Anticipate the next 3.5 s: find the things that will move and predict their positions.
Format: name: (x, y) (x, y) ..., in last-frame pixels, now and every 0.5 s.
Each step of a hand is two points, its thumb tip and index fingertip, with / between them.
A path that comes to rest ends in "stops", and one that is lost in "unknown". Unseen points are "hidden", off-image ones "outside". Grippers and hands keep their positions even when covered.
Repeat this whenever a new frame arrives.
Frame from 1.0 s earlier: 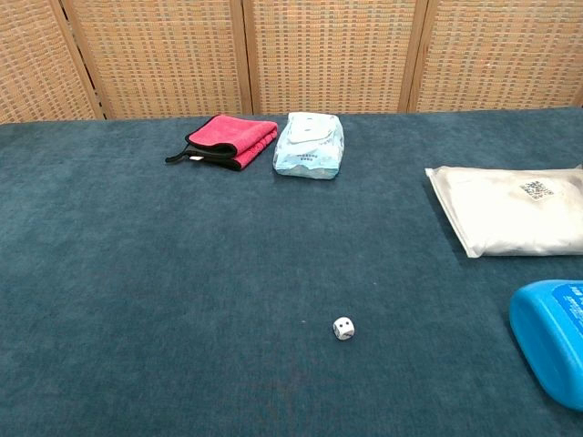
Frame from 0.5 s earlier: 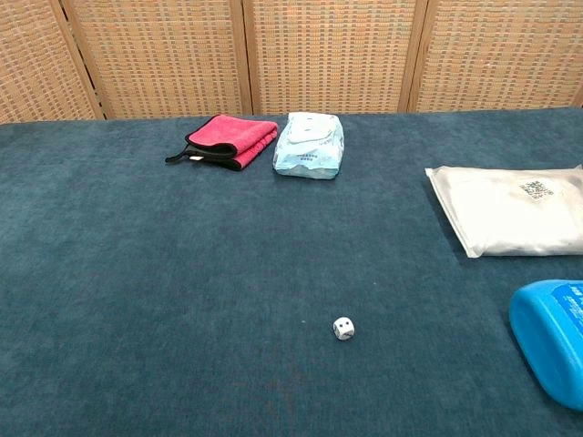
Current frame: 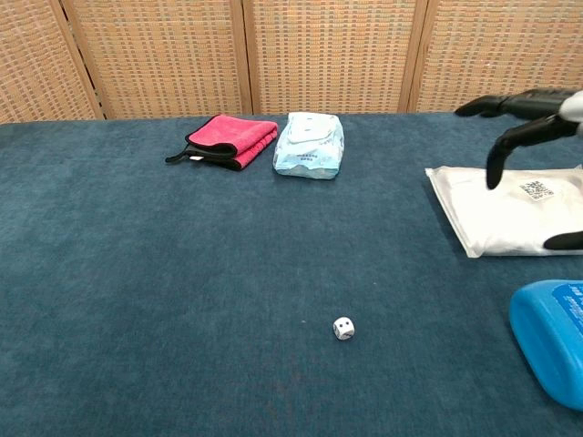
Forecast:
small white die: (343, 329) (343, 329) (343, 329) (343, 329) (337, 319) (320, 294) (307, 157) (231, 276)
silver and black robot hand: (546, 244)/(492, 187) (435, 306)/(395, 268) (376, 342)/(342, 310) (360, 345)/(332, 317) (350, 329)/(335, 308) (329, 303)/(318, 283) (317, 158)/(303, 137) (346, 95)/(303, 27)

